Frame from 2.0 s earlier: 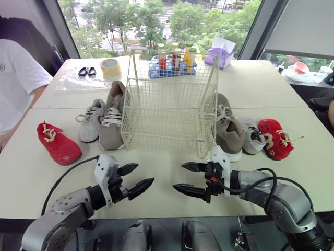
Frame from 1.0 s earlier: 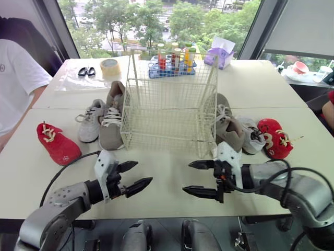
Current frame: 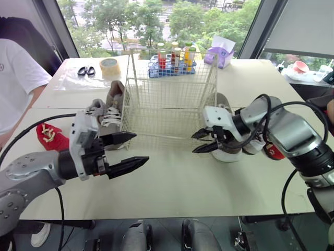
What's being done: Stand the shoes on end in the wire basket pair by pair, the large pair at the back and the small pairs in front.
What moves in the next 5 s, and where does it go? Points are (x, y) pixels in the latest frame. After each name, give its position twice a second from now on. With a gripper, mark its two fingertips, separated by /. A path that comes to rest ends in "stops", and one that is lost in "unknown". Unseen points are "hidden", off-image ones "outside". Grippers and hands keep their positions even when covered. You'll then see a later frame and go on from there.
white wire basket: (170, 107) (168, 101) (166, 96) stops
large taupe sneaker: (225, 128) (224, 128) (223, 128) (223, 128) (223, 128) (223, 128) (223, 129) (212, 118) (190, 90) (167, 62) (150, 50)
left gripper: (137, 135)/(150, 157) (139, 132)/(152, 154) (140, 130)/(153, 152) (143, 133)/(155, 154) (154, 136)/(167, 156) (159, 135)/(171, 156) (157, 135)/(169, 155) (148, 120)/(159, 137) (129, 84)/(138, 92) (110, 48)/(116, 46) (102, 31)/(107, 26)
right gripper: (191, 137)/(192, 152) (192, 130)/(191, 140) (192, 127)/(190, 132) (202, 118)/(197, 131) (249, 99)/(228, 111) (244, 123)/(223, 129) (233, 130)/(222, 133) (226, 118)/(222, 120) (214, 87)/(210, 93) (201, 55)/(198, 66) (187, 43)/(185, 55)

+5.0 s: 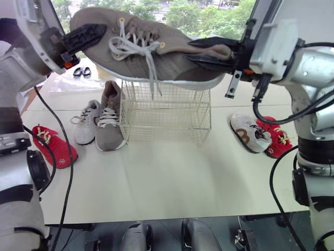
large taupe sneaker: (150, 50) (149, 42) (155, 16) (171, 31) (175, 28) (188, 5) (194, 29) (192, 45) (186, 58) (189, 58) (192, 58)
large taupe sneaker: (112, 118) (112, 118) (112, 118) (112, 118) (112, 118) (112, 118) (112, 118) (112, 118) (112, 118) (112, 118) (110, 109)
left gripper: (102, 31)/(107, 26) (98, 31)/(102, 27) (102, 35)/(102, 27) (118, 46)/(120, 42) (119, 54)/(125, 52) (115, 81)/(136, 86) (117, 110)/(138, 120) (117, 108)/(138, 118) (114, 100)/(137, 108) (76, 85)/(96, 89) (104, 93)/(105, 97)
right gripper: (187, 43)/(185, 55) (232, 0)/(208, 39) (224, 42)/(218, 37) (201, 28)/(194, 21) (208, 22)/(202, 16) (229, 0)/(225, 1) (209, 10)/(204, 18) (209, 24)/(198, 43) (218, 22)/(205, 47) (240, 52)/(228, 78) (198, 96)/(191, 125)

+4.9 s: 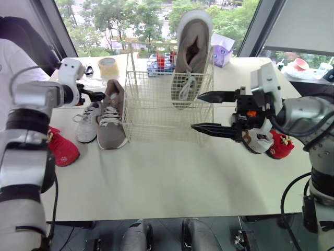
large taupe sneaker: (192, 58) (194, 58) (196, 59) (197, 59) (197, 59) (197, 59) stops
large taupe sneaker: (112, 118) (101, 76) (89, 35) (96, 12) (131, 16) (153, 29) (159, 48) (163, 60) stops
small white shoe: (89, 121) (91, 120) (93, 118) stops
left gripper: (104, 93)/(105, 97) outside outside outside outside (135, 11)/(146, 7) (129, 32)/(148, 33) (112, 52)/(137, 57) (125, 102)/(145, 111) (147, 136)/(165, 147) (150, 140)/(167, 152)
right gripper: (197, 97)/(190, 126) (203, 93)/(194, 120) (209, 88)/(197, 114) (217, 83)/(203, 107) (228, 78)/(211, 101) (233, 75)/(214, 97) (227, 77)/(209, 98) (235, 81)/(217, 98) (263, 112)/(241, 121) (272, 136)/(250, 142) (266, 139)/(250, 142)

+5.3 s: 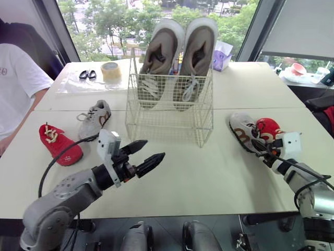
small white shoe: (248, 133) (301, 10) (247, 18) (192, 26) (146, 15) (133, 0) (144, 12) (152, 20) (152, 21) (220, 50) (210, 67)
left gripper: (148, 141)/(165, 153) (109, 79)/(118, 78) (118, 56)/(126, 54) (127, 32)/(134, 29) (111, 9)/(118, 7) (97, 0)/(102, 0) (114, 15)/(117, 10) (125, 34)/(130, 27) (128, 48)/(137, 42) (129, 106)/(146, 114) (110, 100)/(130, 107)
right gripper: (259, 139)/(252, 140) (315, 13)/(307, 16) (269, 22)/(261, 29) (223, 30)/(216, 42) (214, 30)/(201, 49) (205, 12)/(193, 20) (187, 1)/(180, 0) (188, 0)/(182, 0) (190, 0)/(184, 0) (241, 24)/(232, 31) (240, 26)/(231, 41)

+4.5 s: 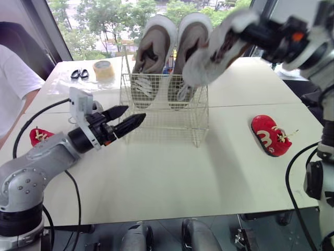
large taupe sneaker: (194, 61) (194, 61) (194, 61) (194, 61) (196, 60) (199, 59) (200, 60) (200, 61) stops
large taupe sneaker: (158, 62) (158, 62) (158, 62) (158, 62) (159, 60) (161, 59) (163, 60) (164, 61) stops
small white shoe: (220, 50) (210, 67) (200, 84) (192, 98) (193, 98) (195, 98) (196, 98) (197, 98) stops
small white shoe: (92, 120) (92, 120) (92, 120) (92, 120) (92, 120) (91, 114) (105, 101) (131, 85) (158, 69) (167, 67) (166, 79)
left gripper: (129, 106)/(146, 114) (110, 100)/(130, 107) (92, 94)/(113, 100) (78, 90)/(95, 93) (91, 102)/(96, 104) (97, 106)/(99, 111) (108, 96)/(111, 100) (129, 83)/(136, 85) (151, 69)/(161, 71) (159, 67)/(170, 68) (152, 74)/(168, 81)
right gripper: (241, 24)/(232, 31) (240, 26)/(231, 41) (238, 28)/(230, 51) (224, 53)/(219, 84) (194, 99)/(194, 132) (195, 95)/(190, 126) (201, 92)/(194, 120) (206, 90)/(198, 114) (212, 88)/(202, 108) (214, 87)/(204, 106) (215, 86)/(204, 105)

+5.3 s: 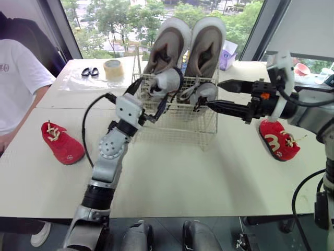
white wire basket: (174, 99) (174, 99) (173, 99) (170, 100) (167, 100) stops
large taupe sneaker: (202, 64) (202, 64) (201, 64) (198, 65) (194, 64) stops
large taupe sneaker: (165, 64) (165, 64) (164, 64) (160, 65) (157, 65) stops
small white shoe: (199, 101) (199, 101) (199, 101) (196, 101) (194, 101) stops
small white shoe: (164, 88) (168, 94) (166, 95) (164, 95) (161, 96) stops
small red shoe: (278, 140) (278, 140) (278, 140) (277, 139) (274, 136) (275, 130) (282, 69) (234, 7) (165, 23) (141, 18) (112, 0)
left gripper: (143, 77)/(168, 95) (131, 87)/(154, 104) (127, 123)/(144, 137) (152, 152)/(163, 168) (151, 152)/(162, 171) (142, 149)/(154, 167) (107, 97)/(116, 100) (95, 34)/(90, 19) (109, 21)/(106, 8) (105, 18)/(107, 12) (88, 0)/(83, 0)
right gripper: (218, 84)/(205, 104) (232, 93)/(219, 108) (273, 124)/(254, 129) (298, 149)/(275, 144) (289, 147)/(269, 141) (282, 138)/(266, 134) (284, 75)/(266, 73) (239, 9)/(218, 18) (188, 30)/(170, 51) (199, 33)/(180, 56) (219, 25)/(195, 53)

